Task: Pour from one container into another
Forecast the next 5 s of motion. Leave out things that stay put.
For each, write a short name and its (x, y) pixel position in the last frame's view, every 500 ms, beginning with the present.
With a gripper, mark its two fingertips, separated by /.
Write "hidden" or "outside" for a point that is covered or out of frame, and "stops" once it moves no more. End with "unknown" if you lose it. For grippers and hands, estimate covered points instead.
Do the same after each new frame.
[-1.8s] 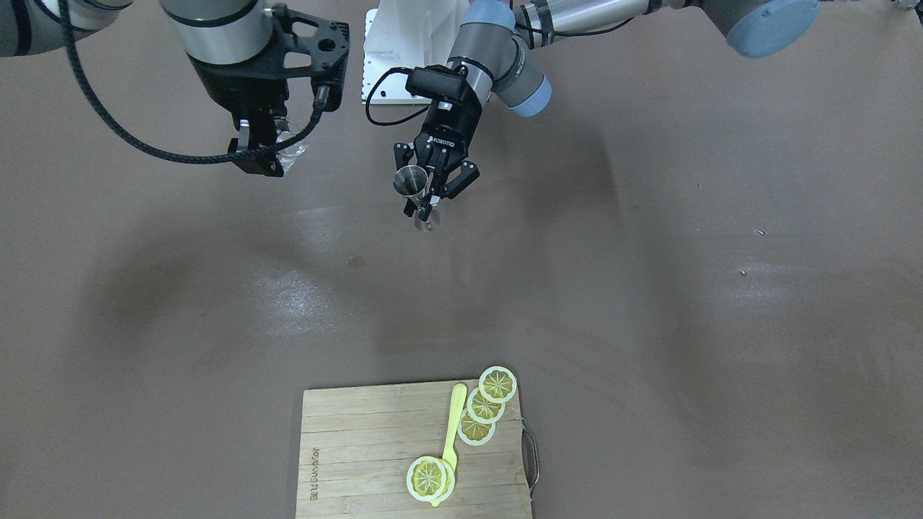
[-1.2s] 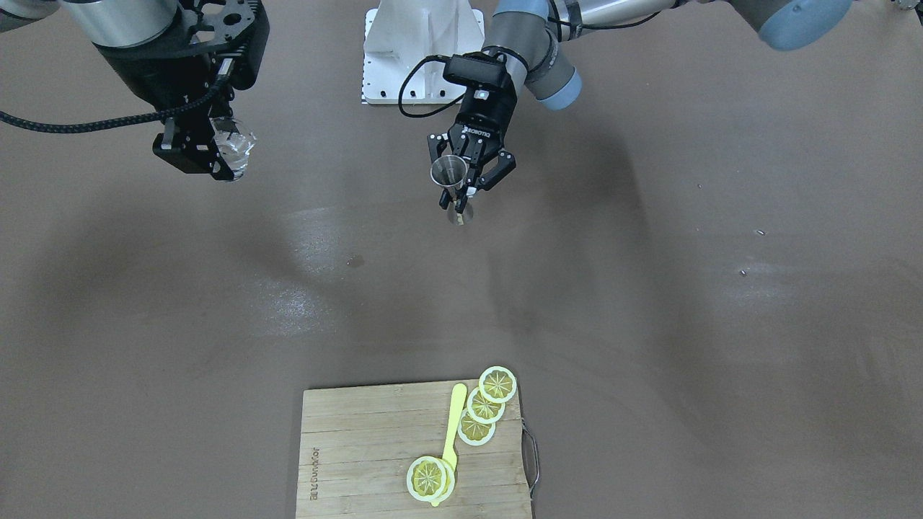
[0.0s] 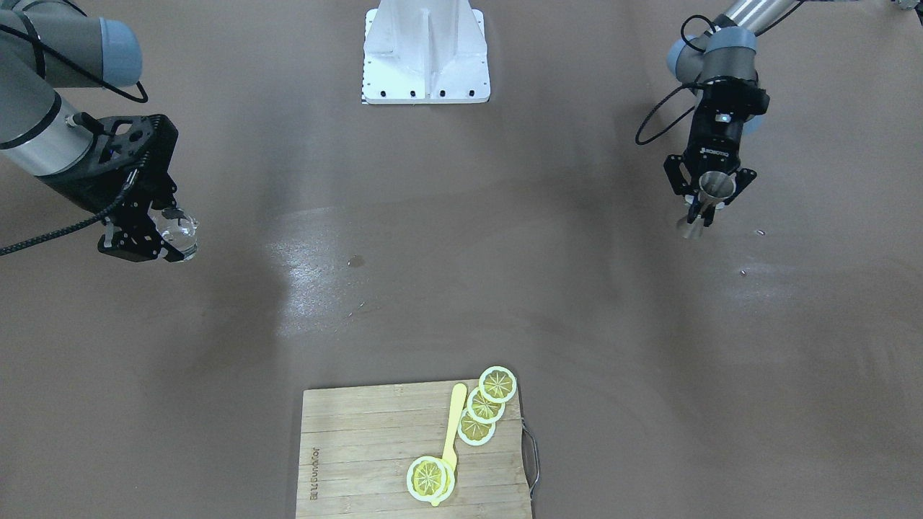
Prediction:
small clear glass cup: (177, 236) (177, 257) (177, 277) (177, 298) (181, 304) (185, 309) (189, 314) stops
steel double-ended jigger: (707, 203) (738, 207) (770, 211) (801, 215) (801, 220) (799, 225) (798, 230) (790, 231) stops
robot's left gripper: (705, 225)/(692, 223) (769, 236)/(756, 234) (795, 231)/(782, 230) (806, 235)/(793, 235) (805, 240)/(795, 242) (809, 245)/(799, 247) (807, 246)/(797, 248) (797, 246)/(787, 248) (800, 244)/(781, 248) (812, 233)/(769, 241) (808, 206)/(762, 211)
robot's right gripper: (190, 233)/(183, 262) (185, 273)/(179, 301) (185, 291)/(179, 318) (190, 292)/(183, 319) (197, 302)/(191, 329) (200, 305)/(195, 333) (201, 306)/(195, 333) (203, 305)/(198, 332) (204, 293)/(195, 340) (206, 291)/(197, 342) (218, 291)/(204, 346)

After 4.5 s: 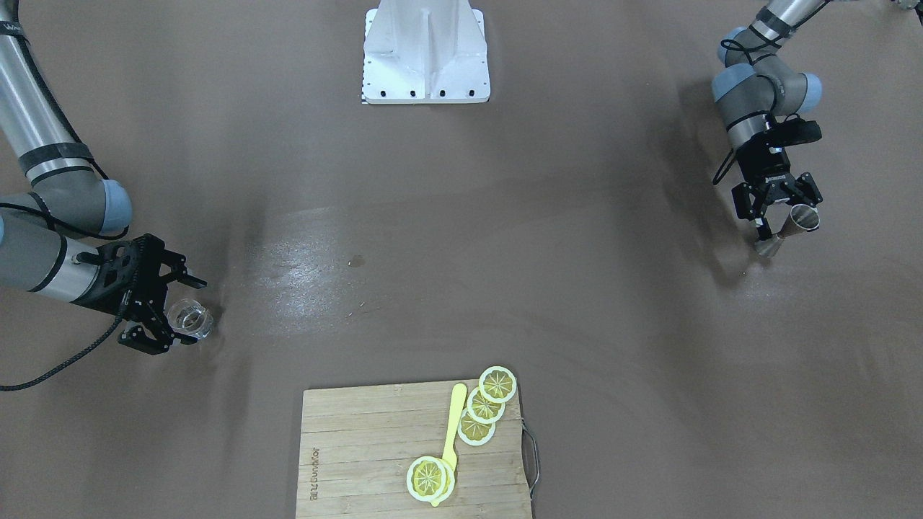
robot's left gripper: (812, 232)/(769, 240) (806, 204)/(761, 208) (780, 163)/(732, 161) (732, 140)/(683, 134) (705, 140)/(654, 137) (701, 149)/(648, 145) (700, 163)/(646, 153) (718, 189)/(664, 174) (770, 211)/(717, 191) (830, 209)/(785, 190) (863, 198)/(825, 194)
robot's right gripper: (207, 291)/(198, 342) (218, 293)/(203, 348) (167, 349)/(118, 410) (19, 390)/outside outside outside outside outside stops

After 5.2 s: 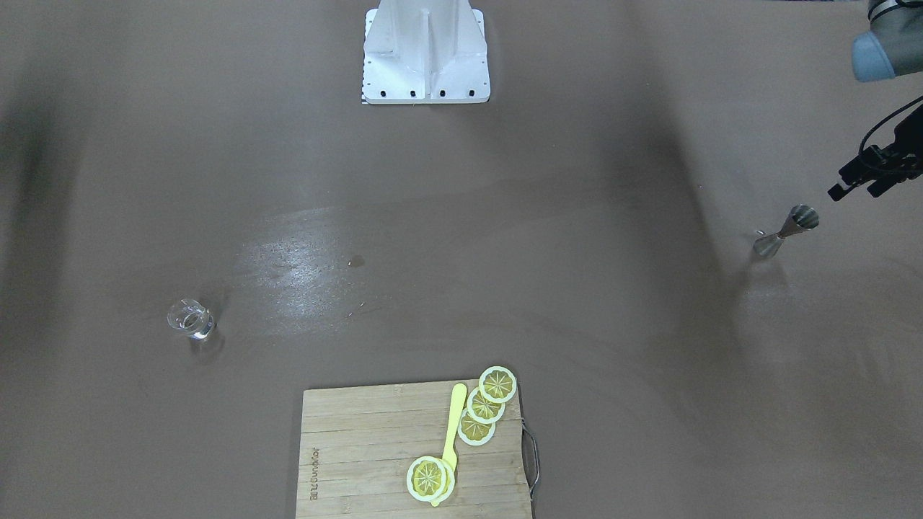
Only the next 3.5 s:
robot's left gripper: (871, 194)/(834, 198) outside/(891, 184) outside outside outside outside outside outside

